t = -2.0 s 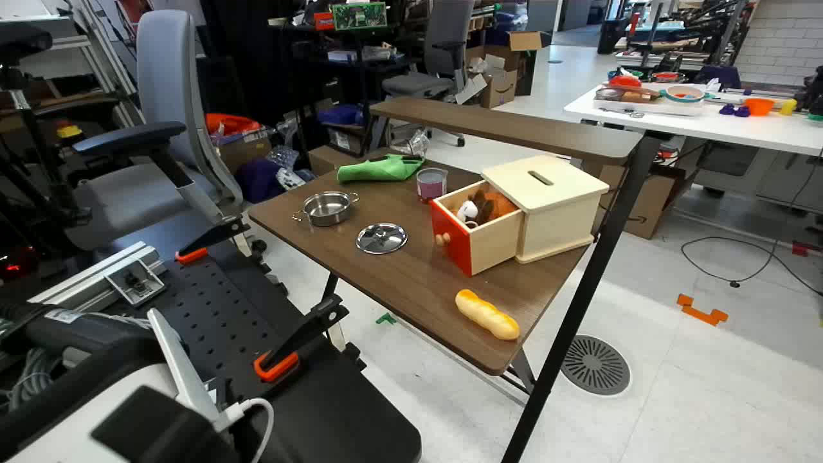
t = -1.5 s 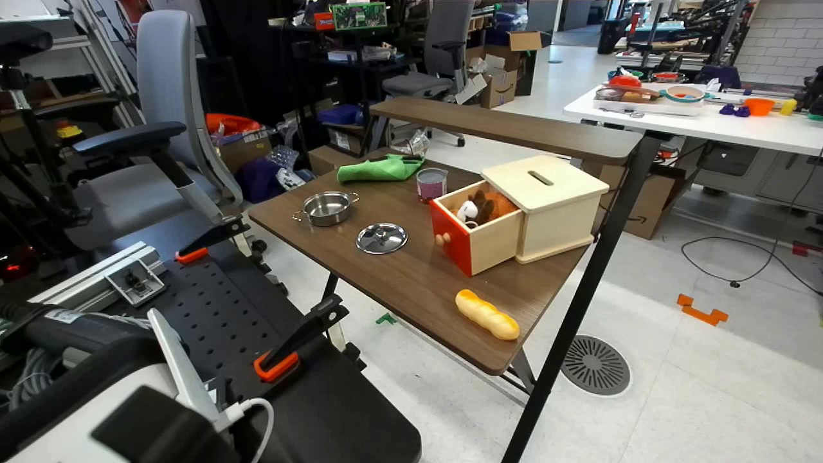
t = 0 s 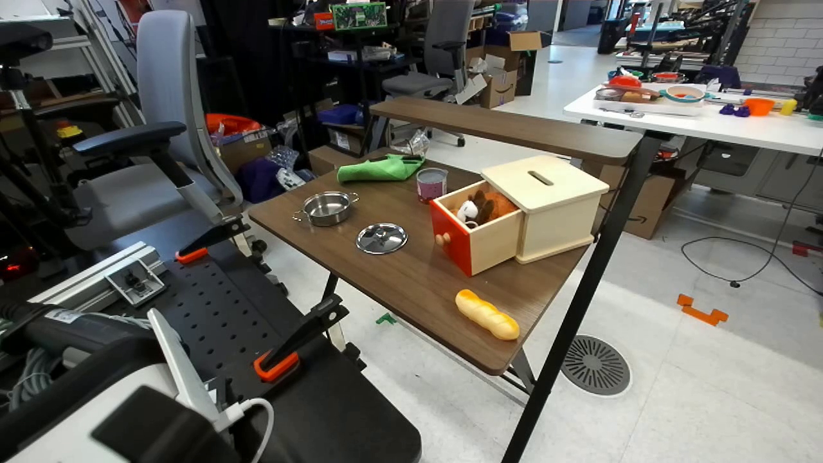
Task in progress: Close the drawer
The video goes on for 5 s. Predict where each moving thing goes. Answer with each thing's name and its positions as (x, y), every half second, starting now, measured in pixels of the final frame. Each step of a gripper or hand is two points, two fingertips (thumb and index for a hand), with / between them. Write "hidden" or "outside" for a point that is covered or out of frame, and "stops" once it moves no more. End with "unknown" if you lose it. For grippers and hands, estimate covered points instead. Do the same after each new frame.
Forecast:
gripper: outside outside outside (293, 53)/(266, 34) (370, 151)/(343, 123) (394, 180)/(368, 150) (394, 181)/(367, 151) (397, 207)/(372, 176) (405, 236)/(383, 206) (425, 245)/(404, 217) (449, 246)/(427, 220)

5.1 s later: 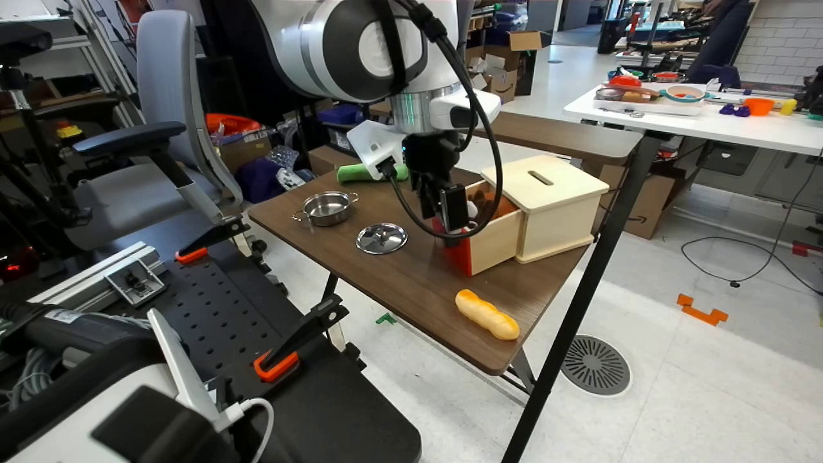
wooden drawer with red front: (482, 224) (484, 221) (487, 219) (498, 215) (509, 212) (519, 210) (523, 208) stops
human hand on the left: outside outside outside outside outside (537, 37)/(532, 45) (514, 37)/(509, 45) (521, 44)/(516, 50) outside outside outside
human hand on the right: outside outside outside outside outside (601, 23)/(605, 33) (625, 23)/(629, 32) (587, 36)/(591, 44) (582, 72)/(589, 82) (577, 102)/(588, 112) outside
gripper: (452, 245)/(429, 219) (455, 246)/(435, 220) (458, 239)/(440, 212) (460, 238)/(443, 210) (483, 227)/(465, 199) (491, 225)/(474, 197) (496, 223)/(479, 195) (498, 225)/(481, 197) (505, 228)/(485, 200) (506, 234)/(484, 206) (507, 239)/(480, 211)

